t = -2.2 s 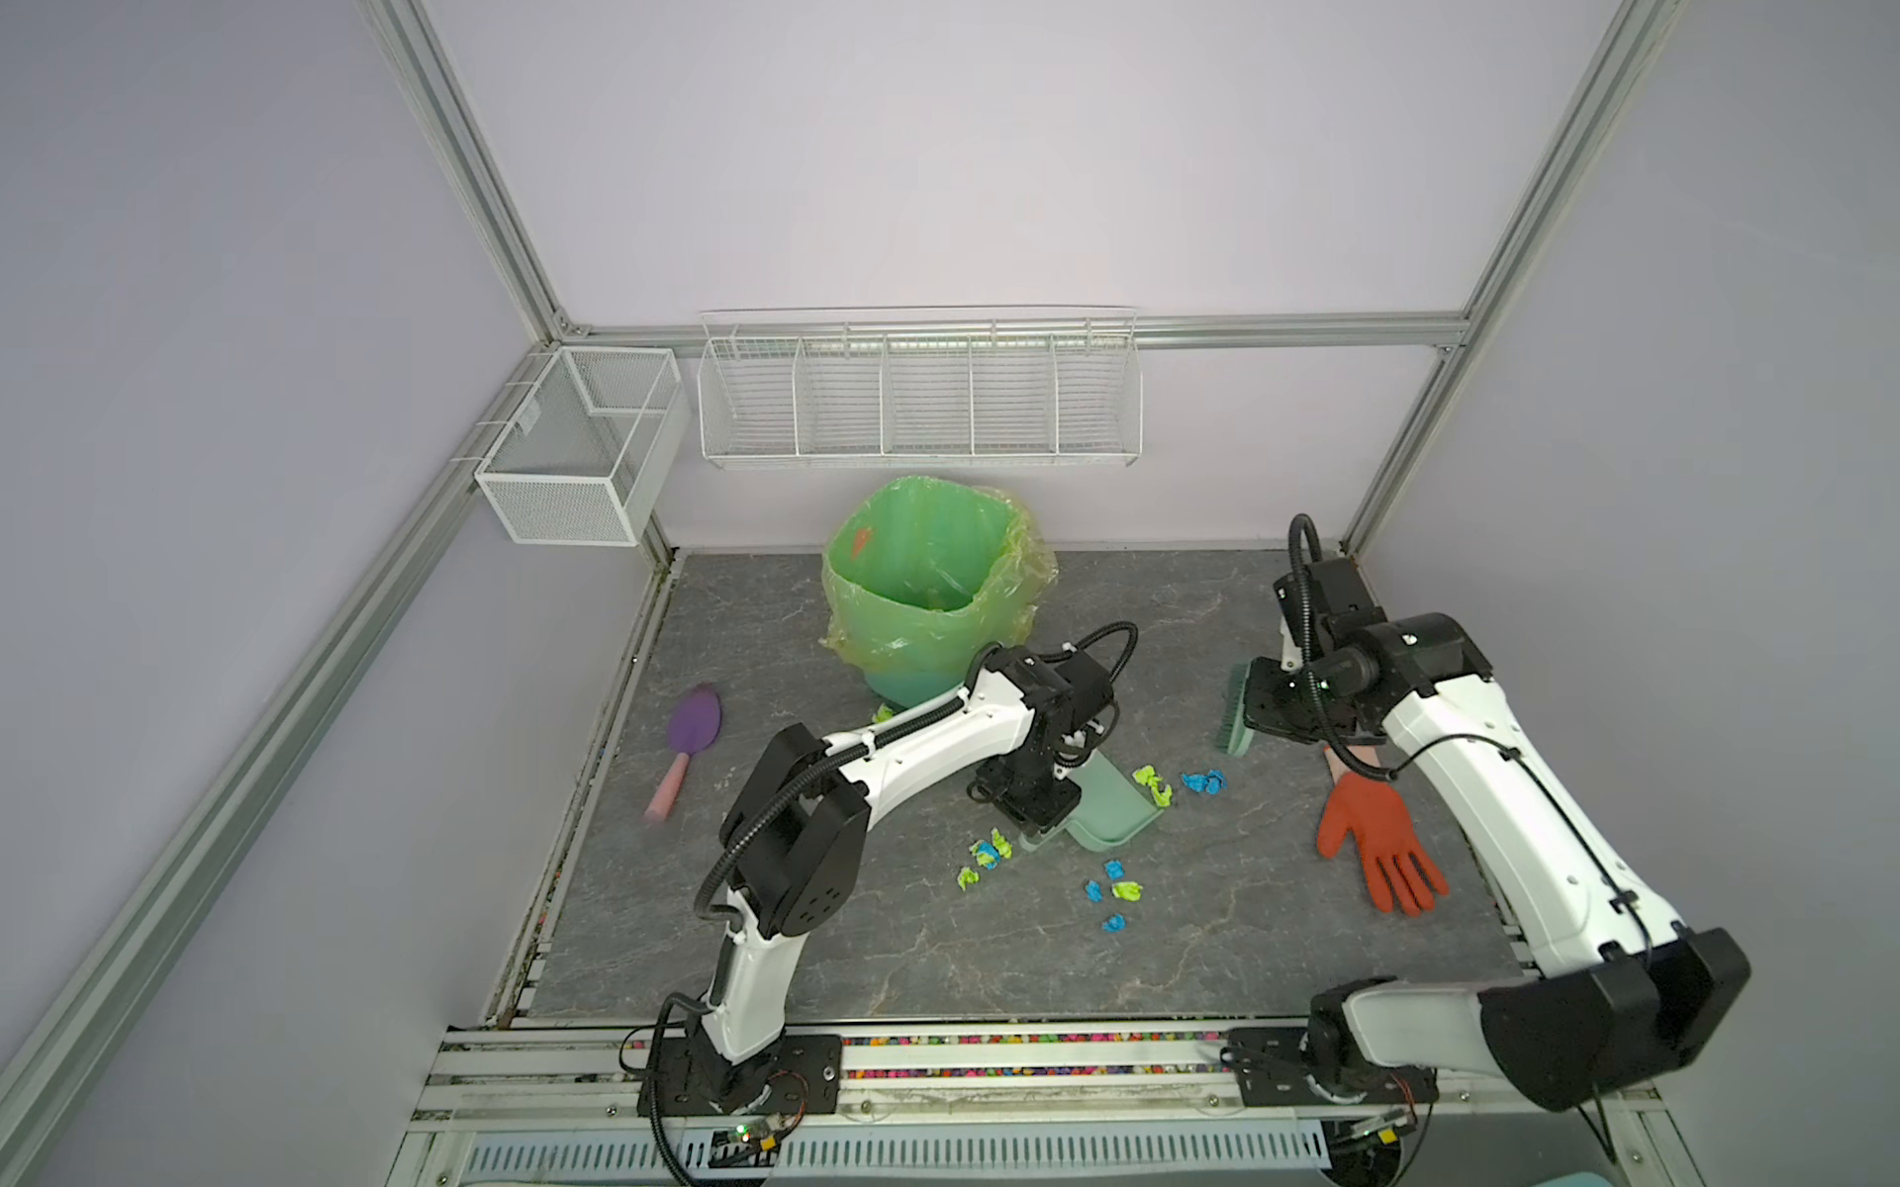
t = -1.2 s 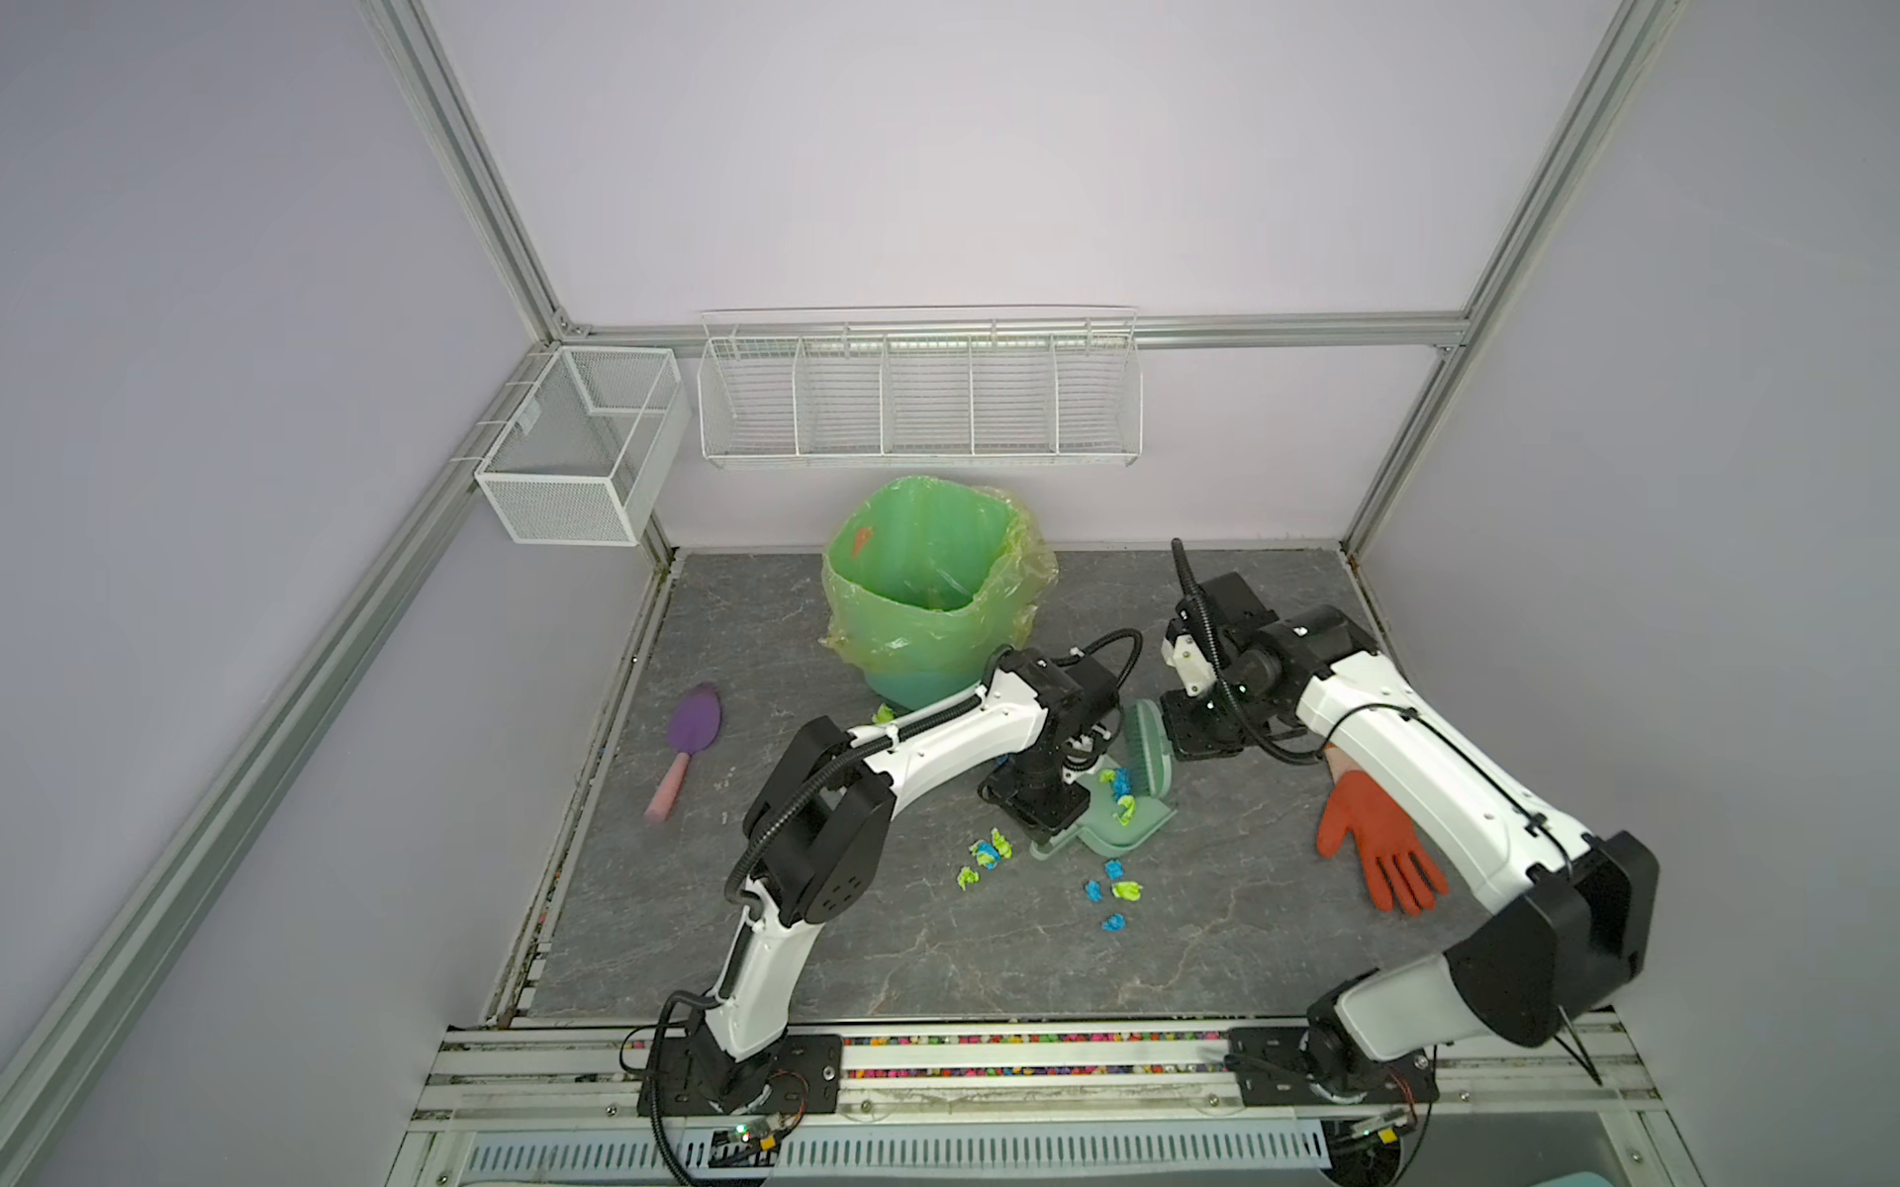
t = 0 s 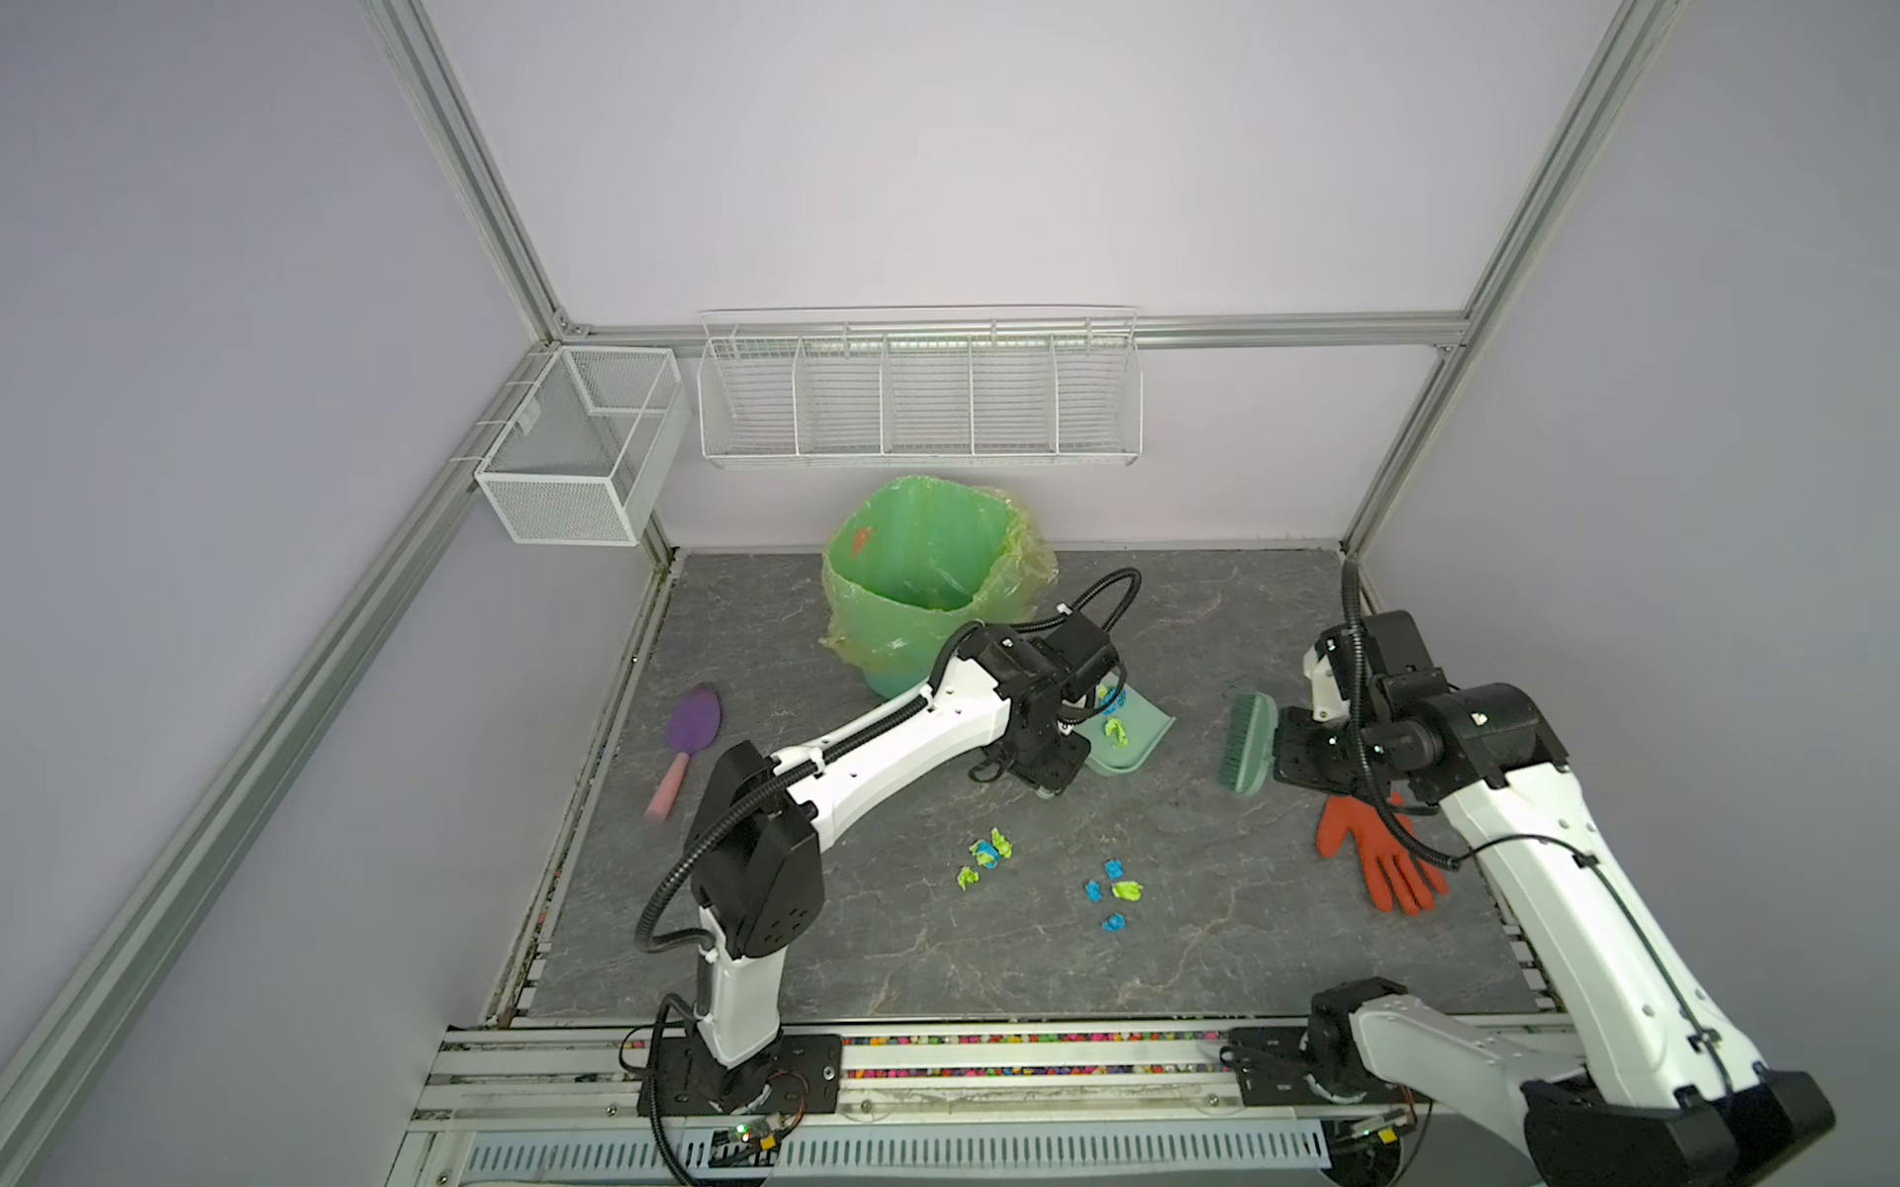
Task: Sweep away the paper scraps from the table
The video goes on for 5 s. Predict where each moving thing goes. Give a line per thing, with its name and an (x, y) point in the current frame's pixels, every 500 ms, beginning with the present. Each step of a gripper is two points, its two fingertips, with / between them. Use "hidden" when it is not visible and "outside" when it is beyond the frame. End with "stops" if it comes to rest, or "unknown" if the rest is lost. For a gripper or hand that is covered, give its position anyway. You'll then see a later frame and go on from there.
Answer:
mint green dustpan: (1113, 733) (1113, 638) (1075, 603) (1032, 565) (971, 517) (931, 496) (911, 499) (891, 502) (891, 514) (895, 502) (900, 493)
mint green hand brush: (1256, 745) (1244, 742) (1236, 742) (1229, 741) (1230, 739) (1231, 740) (1229, 747) stops
green paper scrap 2: (1116, 730) (1119, 656) hidden hidden hidden hidden hidden hidden hidden hidden hidden
blue paper scrap 1: (1104, 703) (1110, 632) hidden hidden hidden hidden hidden (897, 537) hidden hidden hidden
blue paper scrap 2: (1116, 700) (1122, 623) hidden hidden hidden hidden hidden (908, 534) hidden hidden hidden
left gripper: (1054, 769)/(1072, 780) (1060, 688)/(1078, 700) (1033, 659)/(1051, 669) (1003, 627)/(1021, 635) (961, 589)/(979, 594) (928, 569)/(945, 572) (905, 565)/(922, 568) (882, 561)/(899, 564) stops

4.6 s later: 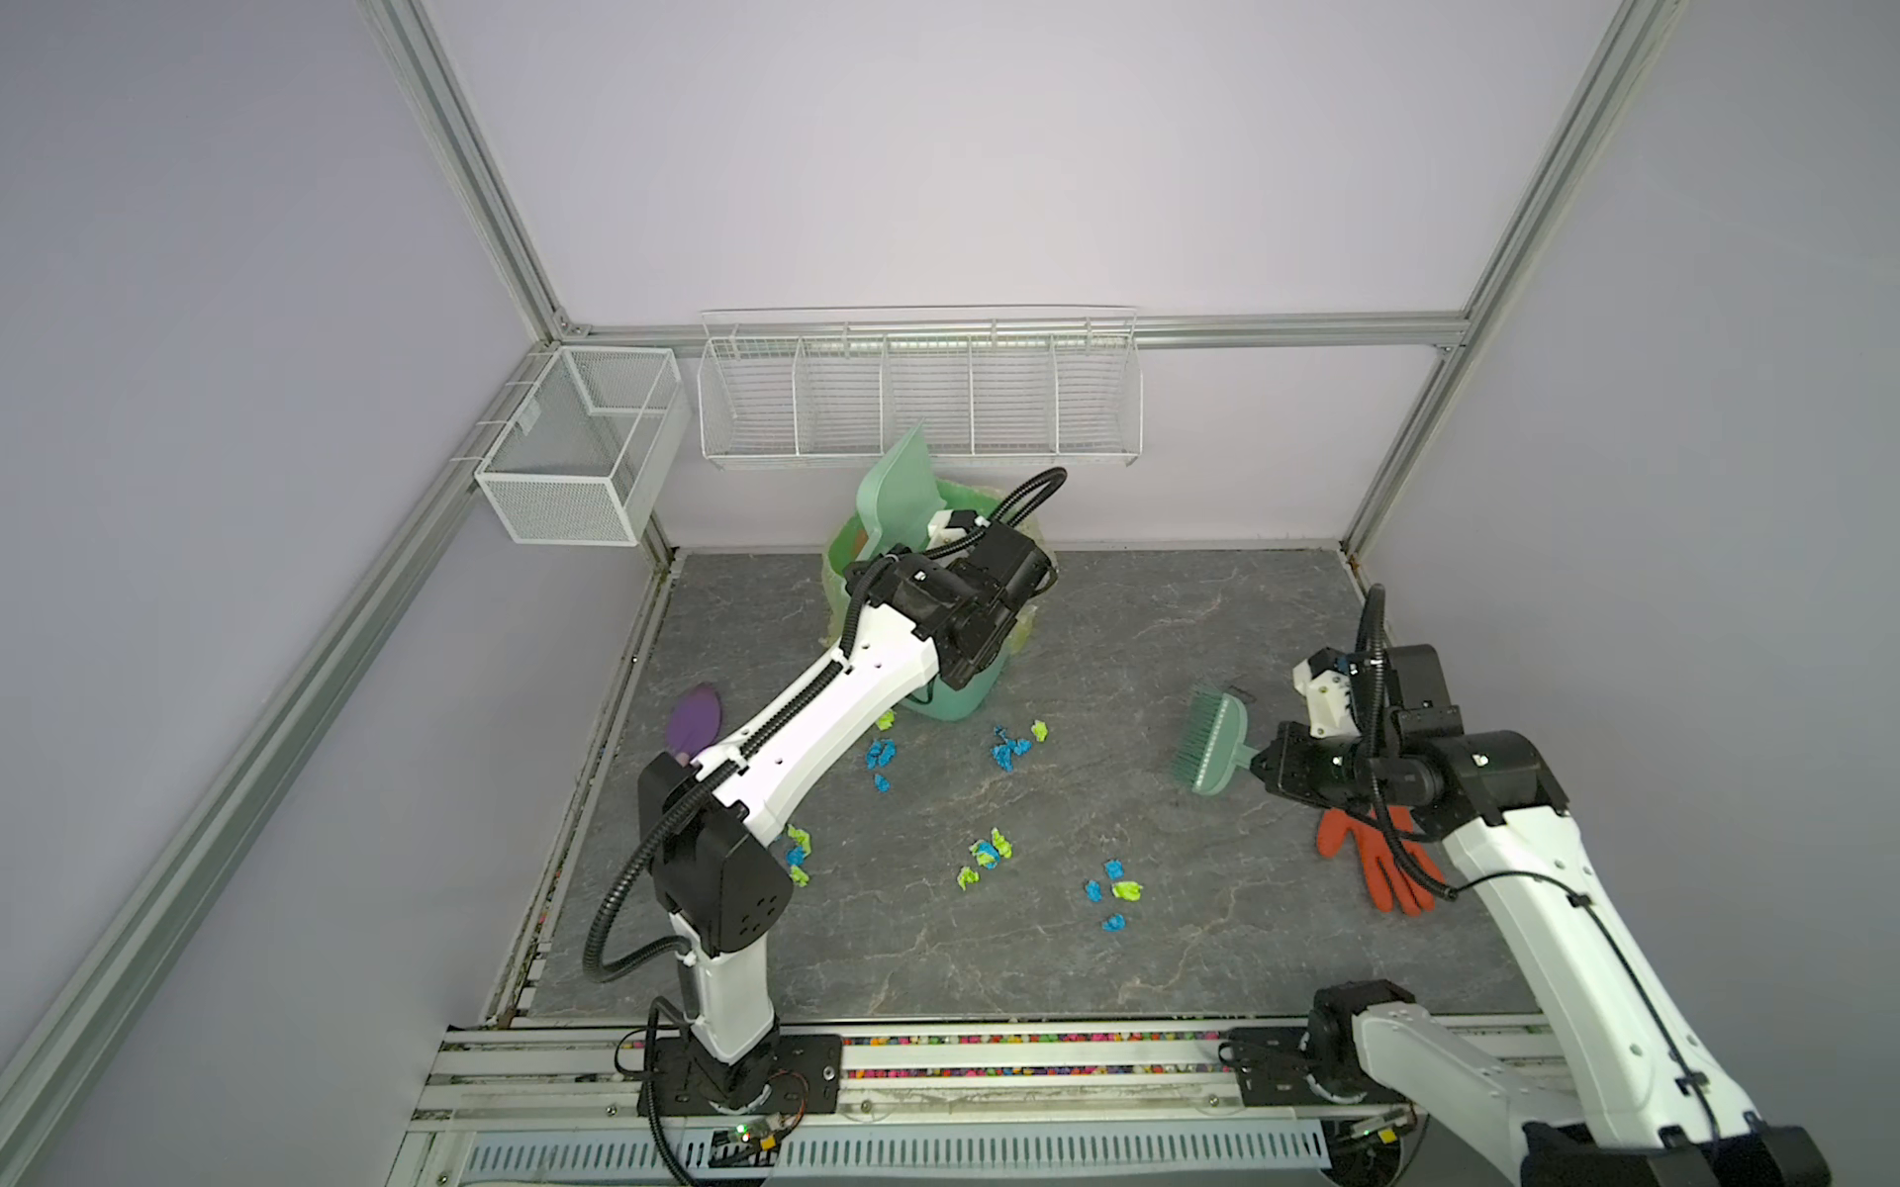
mint green dustpan: (897, 499) (901, 492) (940, 529) (1002, 594) (1023, 626) (1017, 635) (1011, 645) (1012, 653) (1029, 673) (1054, 717) (1082, 774)
mint green hand brush: (1220, 745) (1214, 749) (1204, 756) (1192, 765) (1173, 790) (1150, 826) (1127, 862) (1099, 873) (1116, 873) (1180, 856) (1218, 816)
left gripper: (882, 558)/(899, 564) (886, 566)/(904, 572) (913, 603)/(930, 610) (954, 658)/(972, 668) (967, 686)/(985, 698) (961, 697)/(978, 708) (954, 707)/(972, 719) (955, 715)/(972, 726) (966, 731)/(984, 742) (988, 766)/(1005, 778) (1014, 810)/(1030, 824)
right gripper: (1256, 754)/(1253, 772) (1252, 758)/(1249, 776) (1246, 764)/(1243, 782) (1240, 772)/(1237, 789) (1221, 790)/(1218, 808) (1192, 817)/(1191, 835) (1164, 843)/(1163, 861) (1135, 850)/(1136, 868) (1154, 841)/(1157, 859) (1214, 827)/(1218, 844) (1246, 790)/(1249, 808)

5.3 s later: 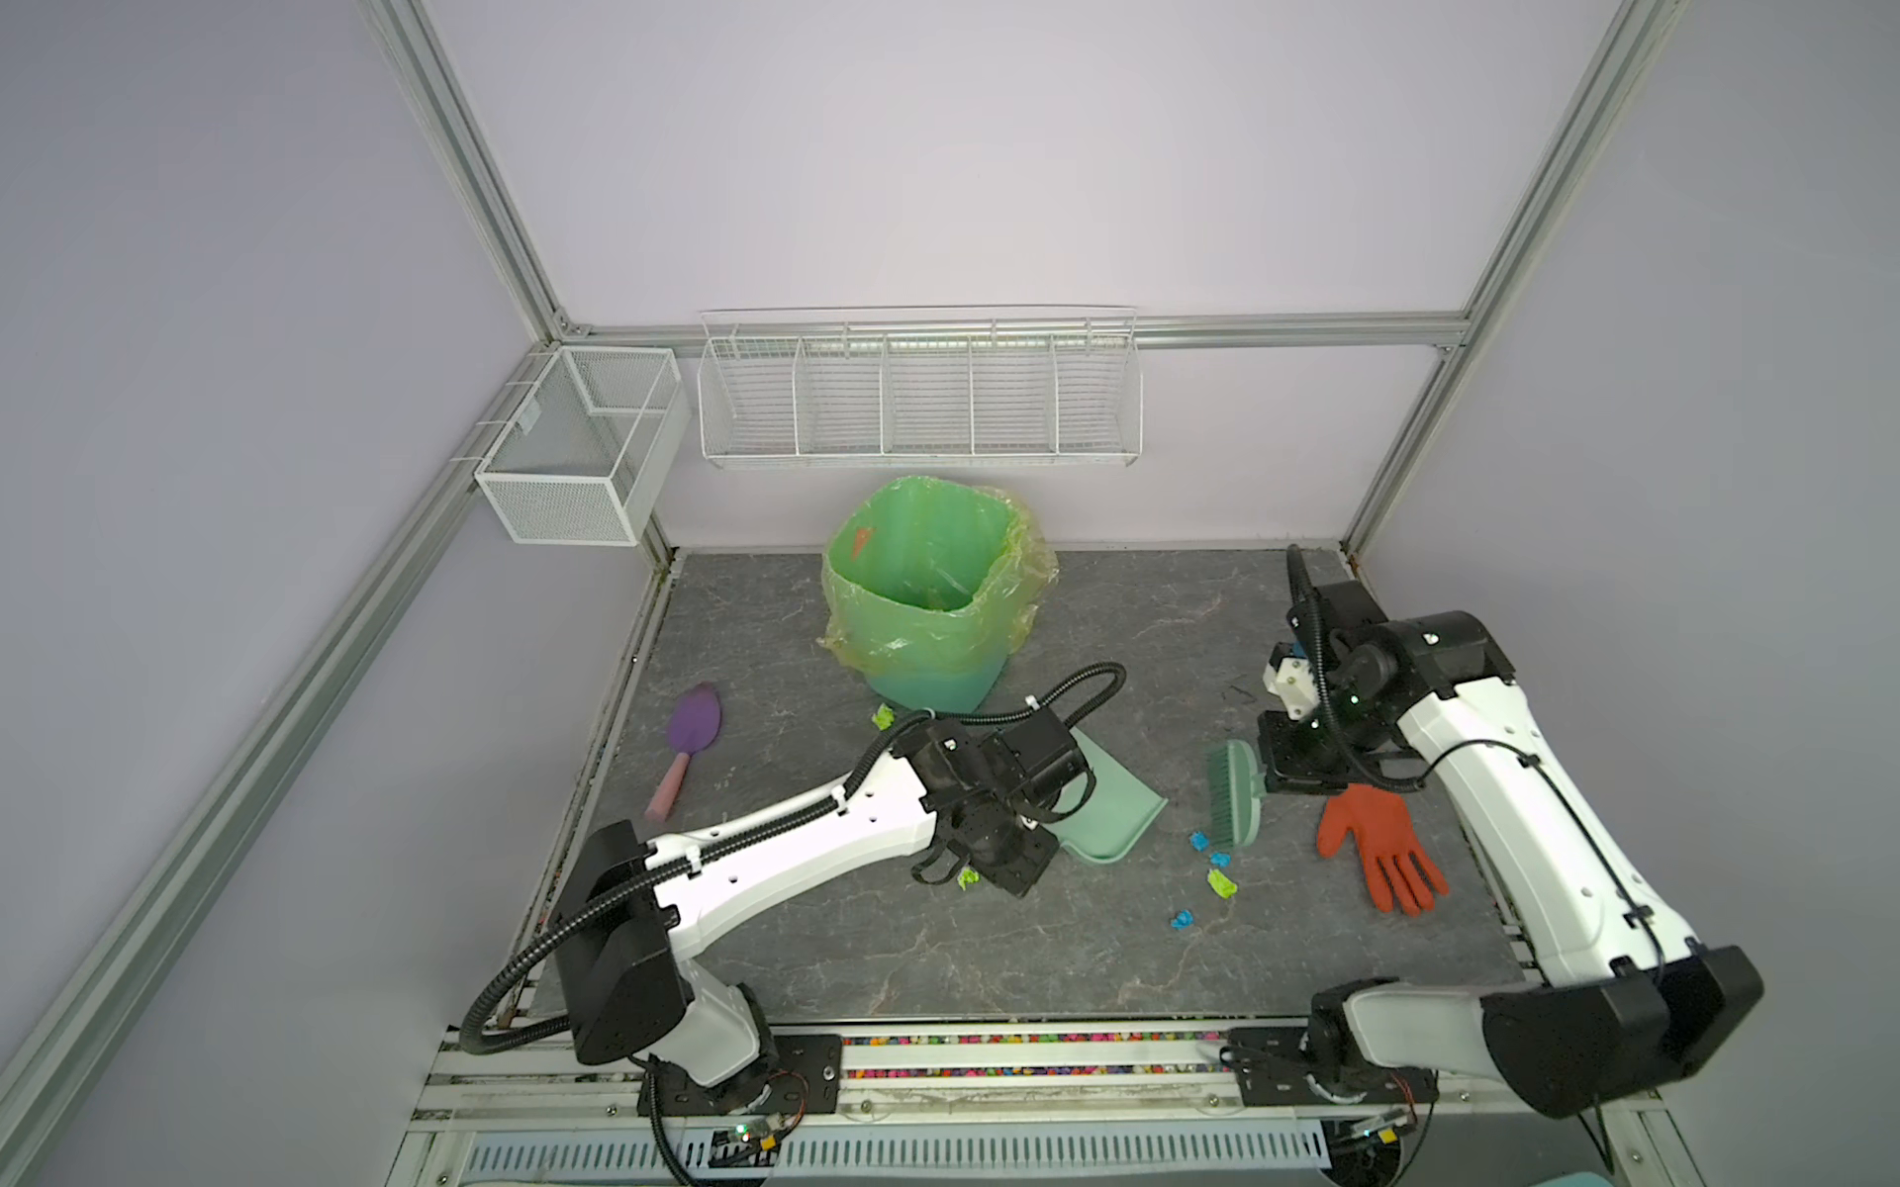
mint green dustpan: (1098, 807) (1098, 875) (1092, 852) (1080, 841) (1075, 837) (1075, 837) (1075, 837) (1080, 843) (1105, 876) (1128, 903) (1138, 904)
mint green hand brush: (1241, 792) (1282, 801) (1217, 831) (1211, 871) (1201, 852) (1193, 796) (1175, 831) (1204, 810) (1241, 823) (1266, 835) (1234, 836)
blue paper scrap 5: (1182, 917) (1182, 917) (1182, 917) (1175, 915) (1160, 889) (1152, 872) hidden hidden hidden hidden hidden
left gripper: (1030, 837)/(1045, 852) (1024, 899)/(1039, 914) (1018, 881)/(1033, 896) (1012, 869)/(1027, 883) (1009, 864)/(1024, 878) (1009, 864)/(1024, 878) (1009, 864)/(1024, 878) (1014, 870)/(1029, 885) (1036, 901)/(1051, 916) (1057, 925)/(1072, 940) (1070, 922)/(1085, 937)
right gripper: (1265, 769)/(1268, 786) (1291, 775)/(1294, 792) (1247, 804)/(1250, 822) (1238, 842)/(1241, 860) (1226, 824)/(1229, 842) (1215, 773)/(1218, 791) (1198, 810)/(1201, 828) (1220, 788)/(1223, 806) (1250, 795)/(1255, 813) (1269, 802)/(1275, 820) (1239, 802)/(1245, 820)

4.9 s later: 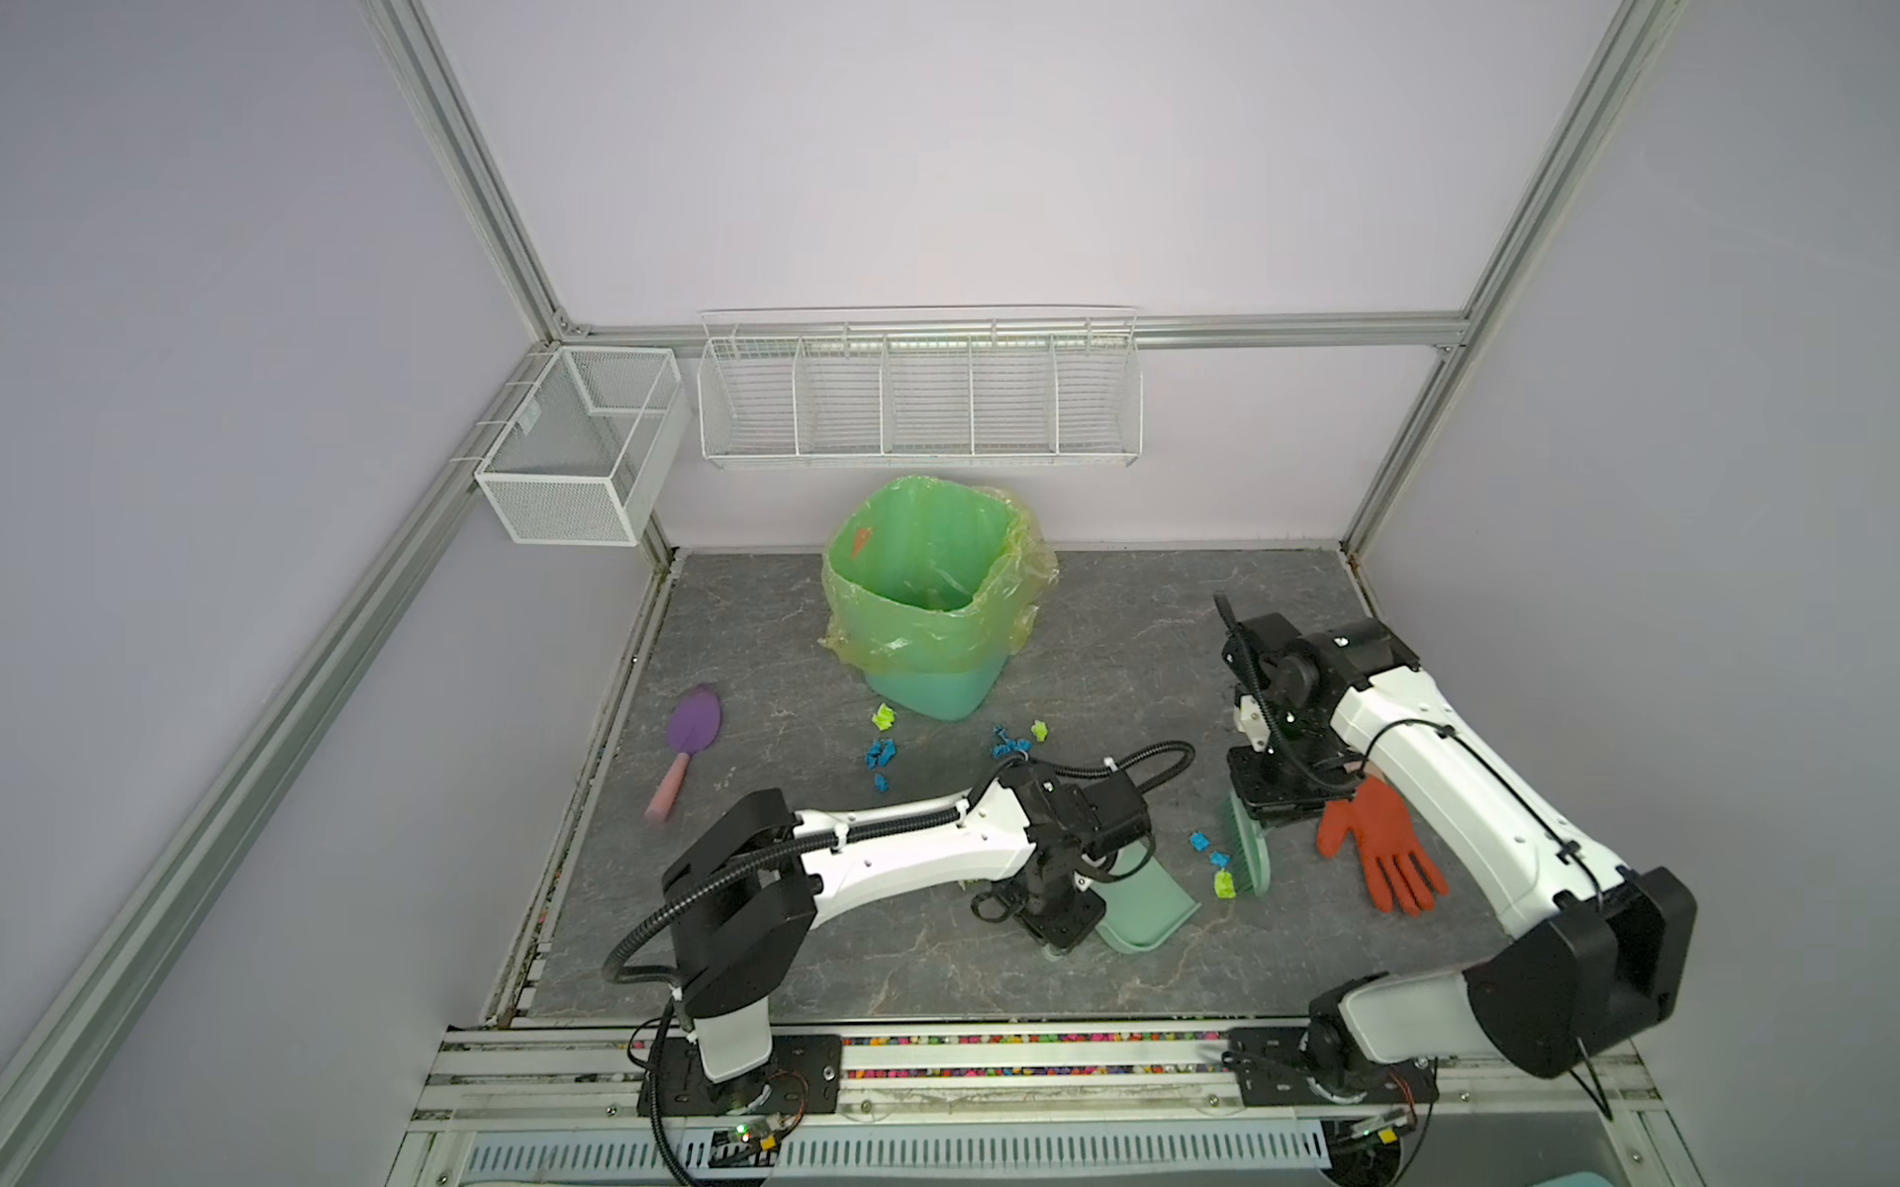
mint green hand brush: (1250, 840) (1170, 822) (1189, 806) (1207, 790) (1188, 803) (1174, 805) (1177, 798) (1174, 798) (1167, 800) (1174, 776) (1160, 772)
green paper scrap 3: (1223, 881) (1125, 864) (1121, 859) (1117, 855) hidden hidden hidden (1084, 858) stops
blue paper scrap 3: (1199, 840) hidden hidden (1146, 837) (1148, 834) hidden hidden (1143, 831) (1127, 840) (1118, 833) (1116, 823)
blue paper scrap 4: (1220, 861) hidden hidden (1170, 849) (1162, 856) (1118, 869) stops
right gripper: (1253, 804)/(1259, 822) (1184, 792)/(1191, 810) (1202, 779)/(1208, 797) (1220, 765)/(1226, 783) (1202, 775)/(1208, 792) (1196, 782)/(1200, 800) (1197, 775)/(1201, 793) (1188, 770)/(1194, 788) (1186, 776)/(1191, 794) (1193, 756)/(1198, 773) (1177, 751)/(1183, 769)

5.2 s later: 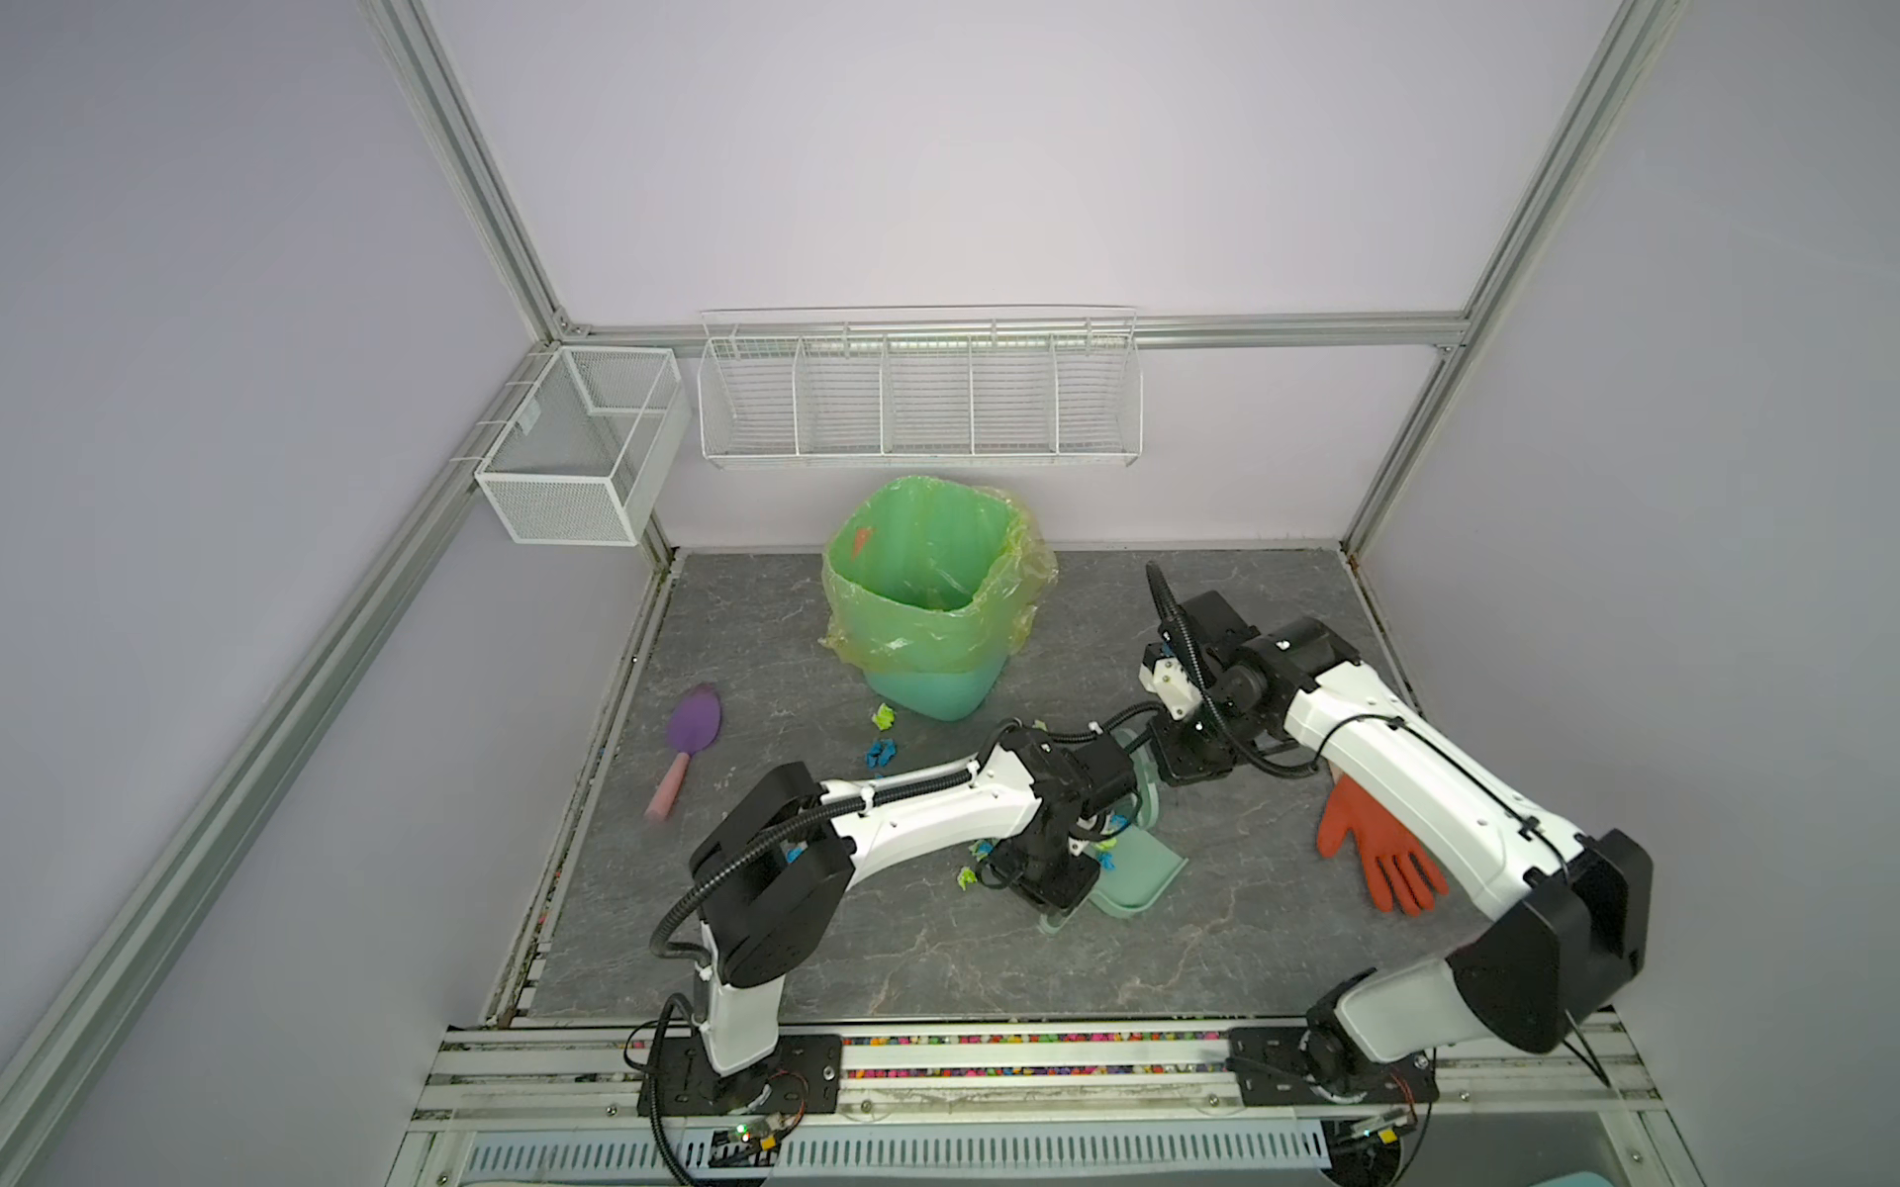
mint green dustpan: (1122, 869) (1122, 867) (1116, 870) (1110, 872) (1110, 872) (1110, 872) (1110, 823) (1110, 762) (1110, 701) (1076, 646) (1033, 594)
mint green hand brush: (1146, 780) (1170, 769) (1163, 767) (1158, 769) (1159, 786) (1160, 804) (1175, 798) (1193, 788) (1211, 777) stops
green paper scrap 3: (1096, 852) (1096, 852) (1089, 853) (1084, 855) (1084, 856) (1084, 857) hidden hidden hidden hidden (1012, 593)
blue paper scrap 3: (1113, 822) (1116, 816) (1111, 818) (1107, 819) hidden hidden hidden hidden hidden hidden (1012, 576)
blue paper scrap 4: (1104, 864) (1101, 867) (1096, 870) (1092, 873) (1091, 874) (1090, 875) hidden hidden hidden hidden (1030, 599)
left gripper: (1060, 893)/(1075, 908) (1060, 890)/(1075, 905) (1055, 894)/(1070, 908) (1051, 896)/(1065, 911) (1049, 898)/(1064, 913) (1048, 899)/(1063, 914) (1046, 854)/(1062, 868) (1044, 798)/(1061, 811) (1042, 741)/(1060, 753) (1013, 693)/(1031, 704) (976, 647)/(994, 657)
right gripper: (1164, 760)/(1170, 777) (1199, 763)/(1202, 780) (1186, 754)/(1191, 772) (1177, 752)/(1183, 770) (1186, 772)/(1190, 789) (1195, 791)/(1198, 809) (1210, 791)/(1211, 808) (1227, 785)/(1226, 802) stops

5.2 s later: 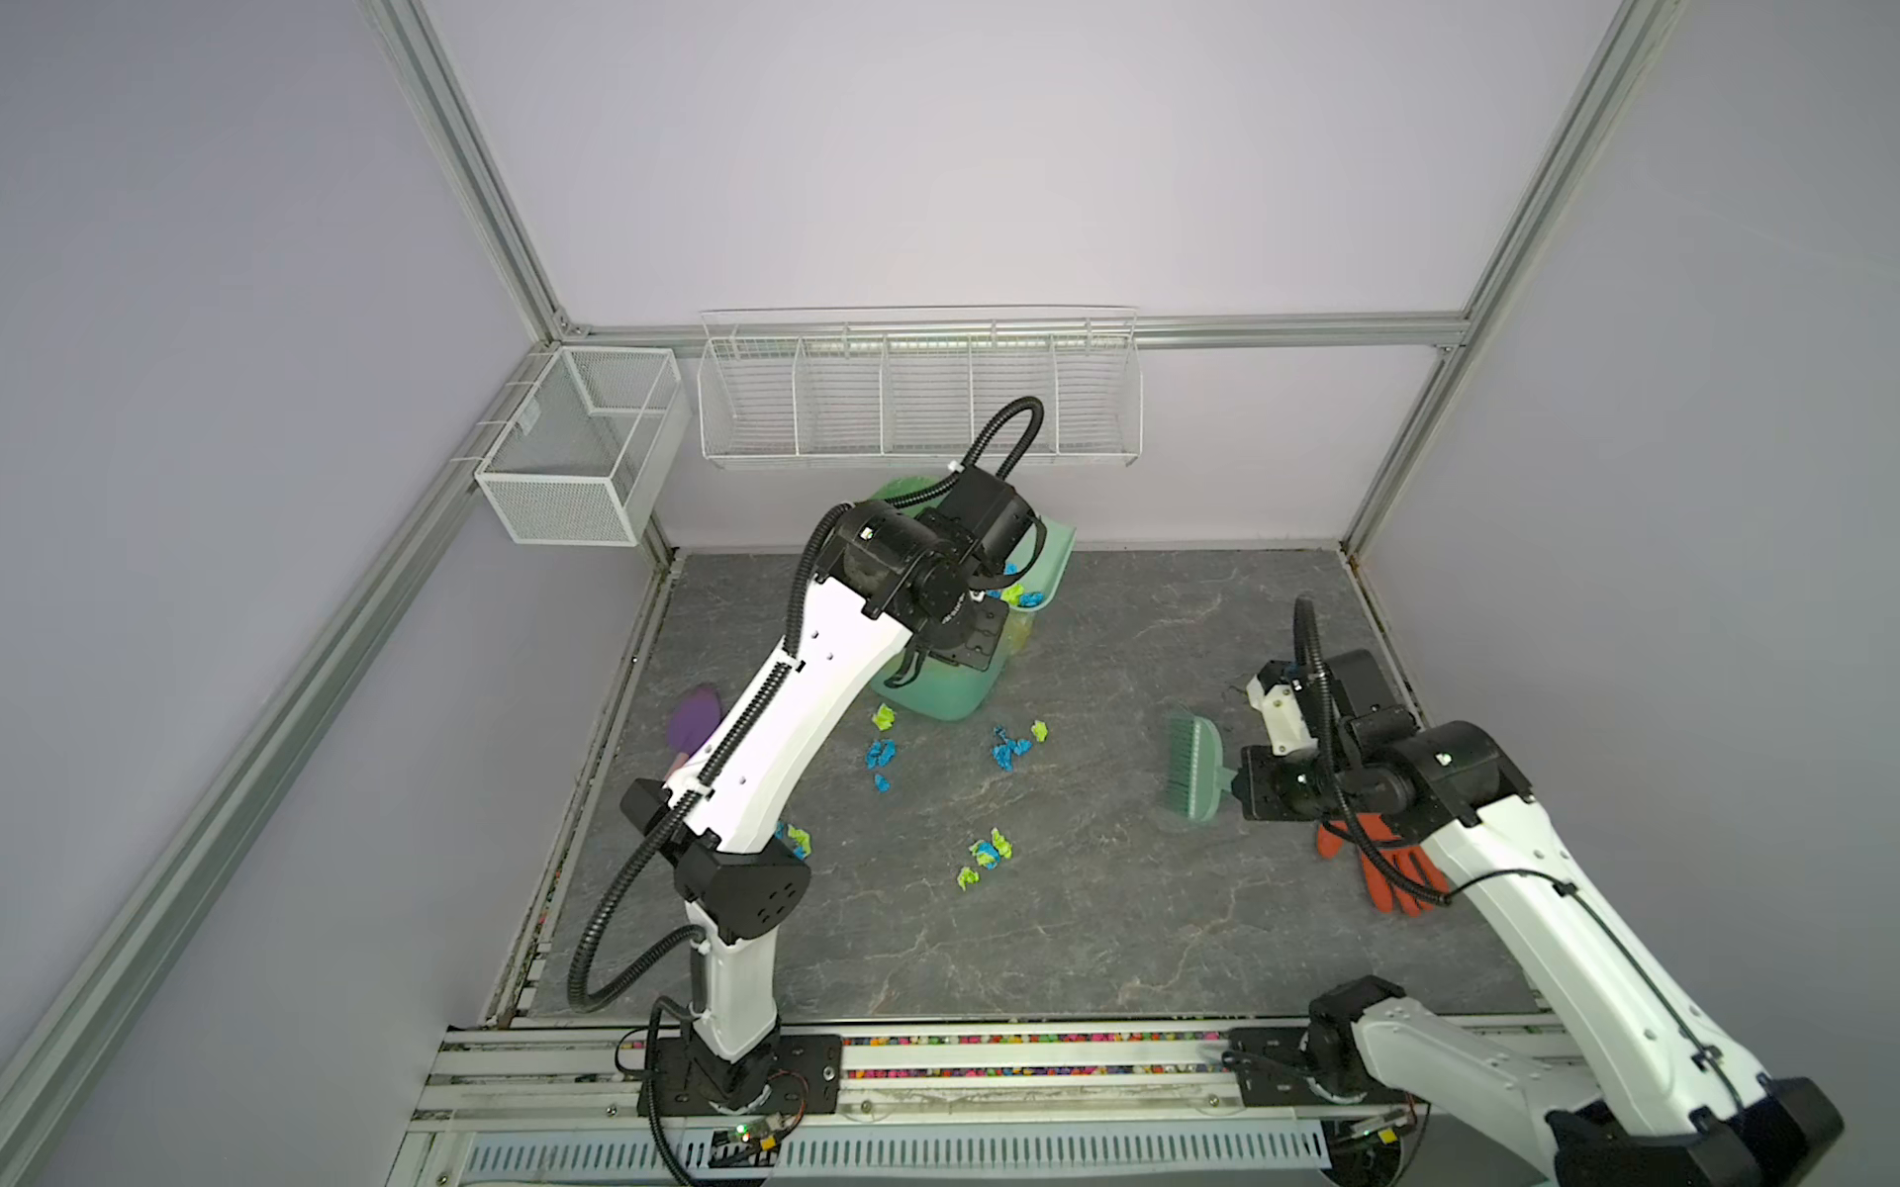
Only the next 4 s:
mint green dustpan: (1015, 573) (952, 528) (917, 511) (888, 506) (873, 503) (882, 506) (890, 503) (900, 493) (933, 529)
green paper scrap 3: (1012, 593) (955, 557) (932, 546) hidden hidden hidden hidden hidden hidden
blue paper scrap 3: (1012, 576) (968, 543) hidden hidden hidden hidden hidden hidden hidden
blue paper scrap 4: (1030, 599) (973, 560) (943, 548) (932, 552) hidden hidden hidden hidden hidden
left gripper: (962, 629)/(980, 638) (911, 595)/(929, 603) (891, 582)/(909, 588) (883, 576)/(901, 580) (875, 569)/(892, 570) (870, 566)/(888, 570) (872, 563)/(889, 569) (884, 564)/(902, 570) (906, 607)/(924, 614)

